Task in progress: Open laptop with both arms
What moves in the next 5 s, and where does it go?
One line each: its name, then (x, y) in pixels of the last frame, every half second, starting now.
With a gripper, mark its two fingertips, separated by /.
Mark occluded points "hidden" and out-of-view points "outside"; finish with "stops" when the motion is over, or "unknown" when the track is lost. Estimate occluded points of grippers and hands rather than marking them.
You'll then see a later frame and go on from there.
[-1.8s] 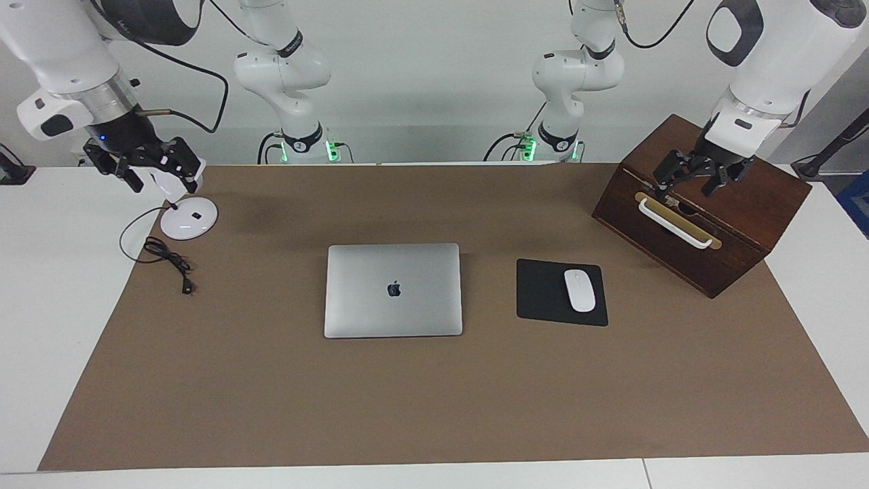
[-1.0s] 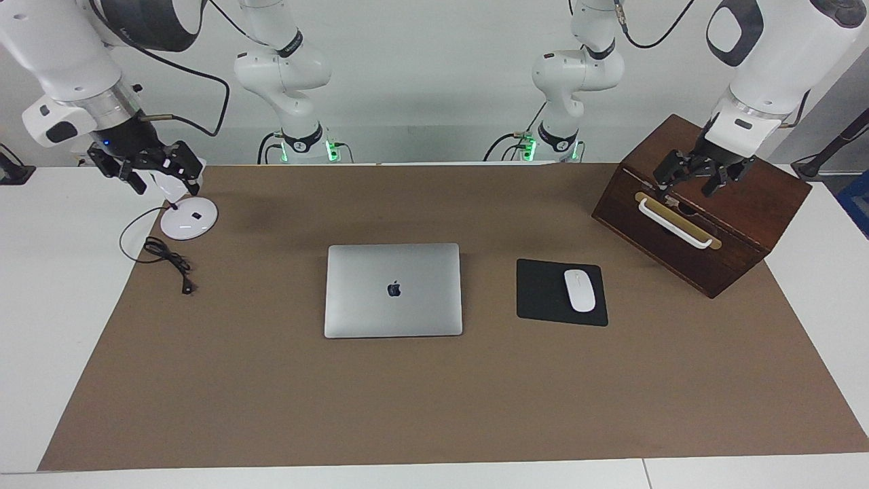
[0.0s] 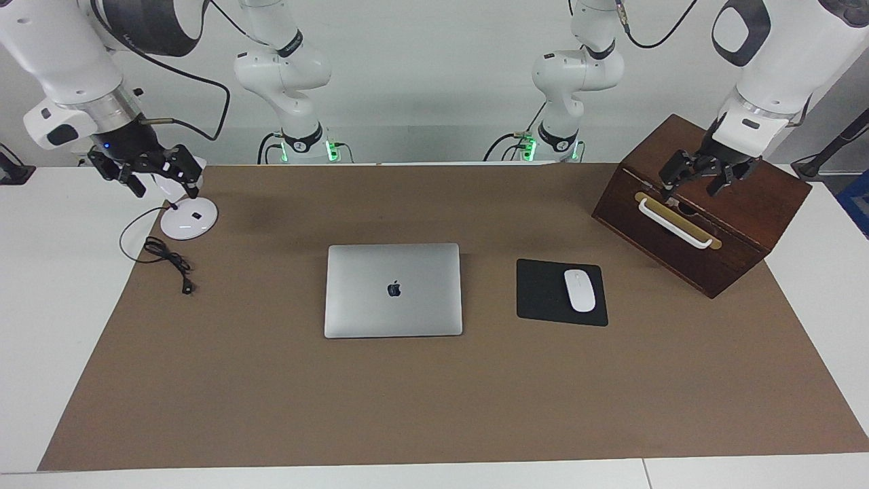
left gripper: (141, 196)/(194, 196) (148, 193)/(200, 193) (154, 197)/(205, 197) (158, 201)/(208, 201) (171, 209)/(218, 207) (220, 220)/(262, 214) (258, 226)/(296, 220) (298, 228)/(328, 223) (337, 222)/(354, 222) (363, 220)/(374, 225) (371, 226)/(379, 232)
right gripper: (665, 194)/(711, 194) (667, 197)/(711, 196) (667, 199)/(712, 196) (668, 201)/(710, 198) (676, 205)/(699, 204) (675, 210)/(680, 212) (641, 223)/(645, 224) (603, 233)/(607, 233) (561, 234)/(565, 234) (527, 233)/(531, 233) (497, 232)/(501, 232)

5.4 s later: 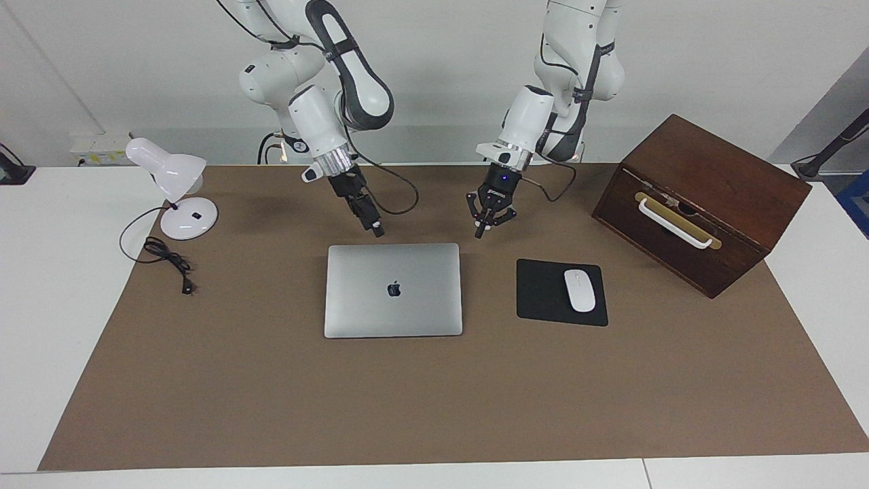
left gripper: (375, 232)/(382, 236) (373, 235)/(379, 238) (371, 238)/(376, 242) (373, 243)/(376, 247) (375, 248)/(377, 251) (376, 254)/(377, 255) (374, 259)/(377, 259) (378, 263)/(381, 262) (377, 270)/(380, 268) (374, 278)/(377, 276) (372, 288)/(375, 286)
right gripper: (477, 236)/(481, 236) (467, 242)/(471, 242) (456, 252)/(460, 252) (448, 263)/(452, 263) stops

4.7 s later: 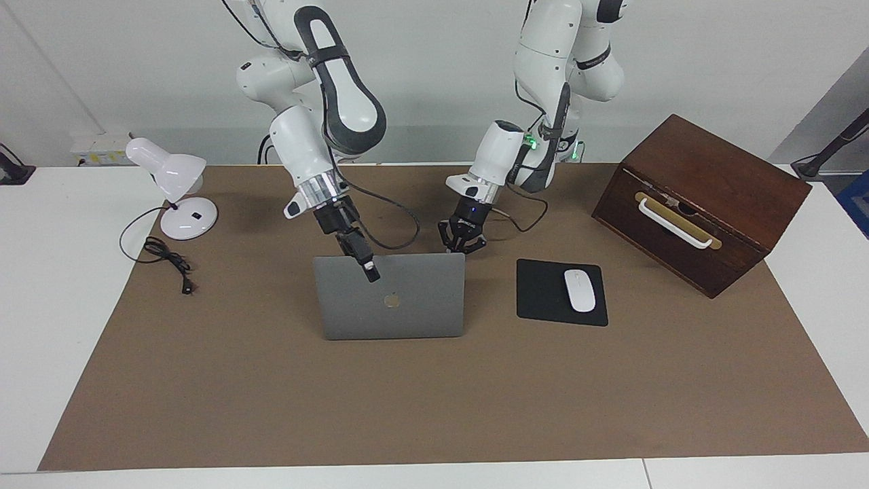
left gripper: (373, 281)/(376, 280) (372, 293)/(374, 291) (371, 308)/(373, 305) (369, 324)/(371, 321) (368, 332)/(371, 328) (384, 321)/(393, 316) (419, 286)/(434, 280) (429, 255)/(447, 247) (429, 234)/(443, 214) (377, 223)/(383, 180) (266, 234)/(288, 181)
right gripper: (448, 265)/(452, 265) (447, 265)/(451, 265) (447, 265)/(451, 265) (447, 265)/(451, 265) (447, 265)/(451, 265) (447, 265)/(451, 265) (447, 265)/(451, 265) (447, 265)/(451, 265) (447, 264)/(451, 264) (453, 252)/(458, 252) (479, 241)/(484, 241)

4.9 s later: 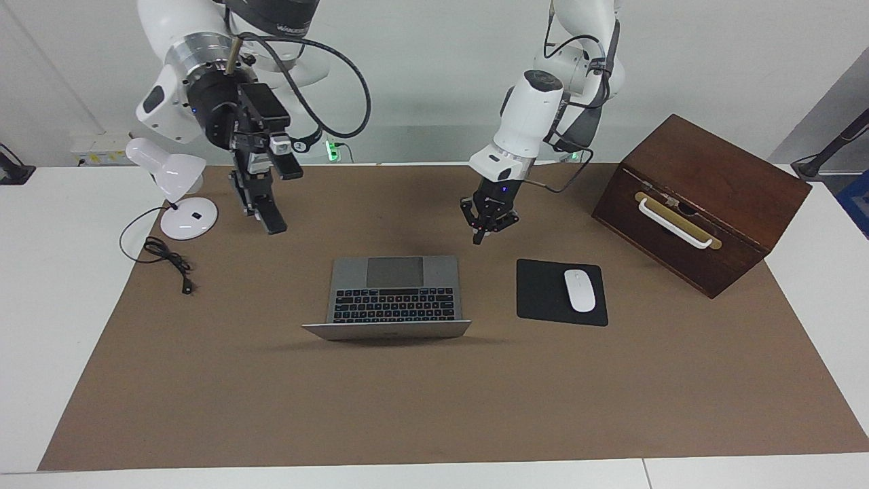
left gripper: (276, 232)/(295, 178) (210, 242)/(250, 198) (171, 235)/(237, 214) (161, 186)/(219, 173) (155, 161)/(206, 166) (159, 152)/(208, 160) (141, 133)/(191, 143) (135, 137)/(188, 148) (131, 144)/(185, 153) (133, 149)/(187, 157) (134, 153)/(189, 161)
right gripper: (474, 243)/(479, 243) (507, 230)/(511, 230) (541, 216)/(573, 220) (591, 202)/(636, 204) (647, 189)/(690, 188) (673, 180)/(718, 175) (665, 184)/(708, 178) (658, 186)/(704, 182) (664, 192)/(711, 190) stops

